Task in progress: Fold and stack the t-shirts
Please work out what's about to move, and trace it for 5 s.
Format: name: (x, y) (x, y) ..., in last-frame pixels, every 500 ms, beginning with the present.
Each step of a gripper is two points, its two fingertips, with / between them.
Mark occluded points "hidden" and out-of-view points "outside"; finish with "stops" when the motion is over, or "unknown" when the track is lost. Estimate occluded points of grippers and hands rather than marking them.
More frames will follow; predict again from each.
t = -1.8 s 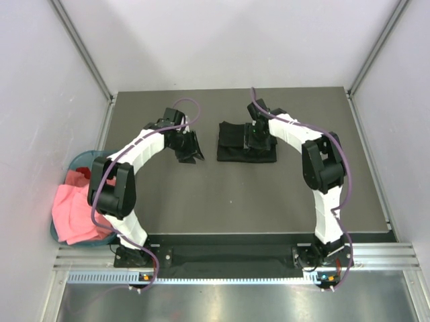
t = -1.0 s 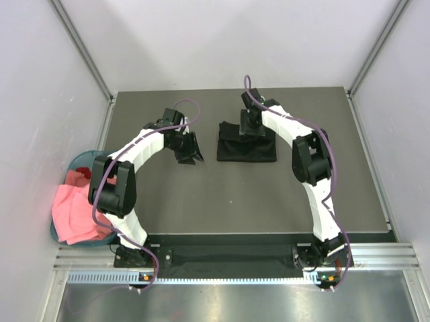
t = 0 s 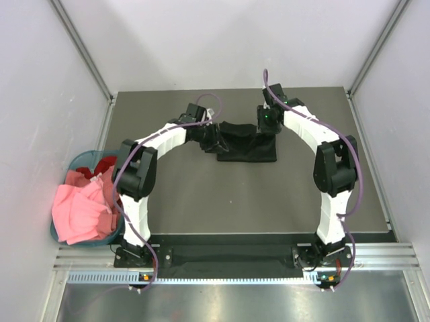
robot's left gripper: (223, 151)/(227, 149) (232, 141)/(234, 140) (234, 129)/(236, 128) (227, 123)/(230, 121) (232, 123)/(233, 122) (225, 127)/(227, 126) (217, 125)/(219, 124) (232, 129)/(233, 128) (217, 138)/(218, 137) (213, 141)/(215, 139) (235, 140)/(236, 139)
robot's right gripper: (258, 133)/(266, 133) (255, 138)/(261, 138) (257, 128)/(264, 128) (261, 118)/(269, 119) (259, 132)/(260, 132) (270, 129)/(270, 130) (275, 120)/(275, 121) (265, 119)/(266, 120) (264, 122)/(264, 123) (270, 120)/(271, 122) (263, 132)/(265, 134)

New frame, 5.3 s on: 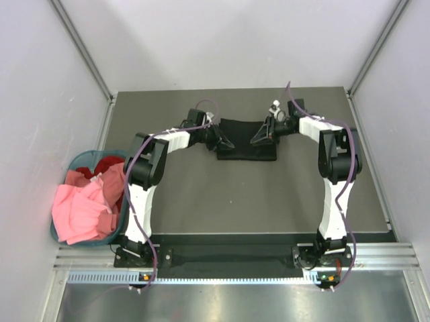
folded black t-shirt: (247, 141) (247, 142) (247, 142) (247, 142) (247, 140) (248, 139) (248, 139) (248, 139) (248, 139) (250, 139) (287, 125)
robot's left gripper: (232, 148)/(234, 147) (225, 154)/(226, 153) (223, 146)/(225, 144) (230, 134)/(231, 133) (221, 126)/(222, 124) (215, 125)/(218, 122) (202, 135)/(206, 133) (197, 159)/(201, 157) (197, 163)/(200, 161) (197, 170)/(200, 168) (197, 173)/(201, 171)
robot's right gripper: (251, 143)/(253, 144) (262, 164)/(263, 166) (268, 145)/(269, 147) (264, 135)/(265, 137) (267, 124)/(268, 127) (271, 117)/(272, 121) (277, 123)/(282, 128) (276, 127)/(284, 131) (261, 126)/(267, 128) (271, 130)/(271, 130) (309, 114)/(309, 114)

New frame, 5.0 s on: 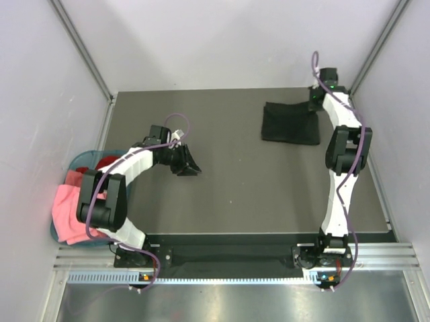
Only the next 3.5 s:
folded black t-shirt: (290, 123) (319, 106) (320, 106) stops
robot's left gripper: (198, 173)/(201, 171) (202, 173)/(205, 171) (208, 169)/(211, 166) (210, 163)/(213, 161) (211, 157)/(215, 155) (207, 154)/(211, 152) (198, 166)/(204, 164) (190, 204)/(196, 202)
robot's right gripper: (312, 110)/(313, 110) (334, 92)/(334, 92) (337, 91)/(337, 91) (341, 90)/(345, 91) (346, 86)/(357, 89) (320, 85)/(332, 89) (293, 139)/(305, 143) (267, 194)/(279, 202)

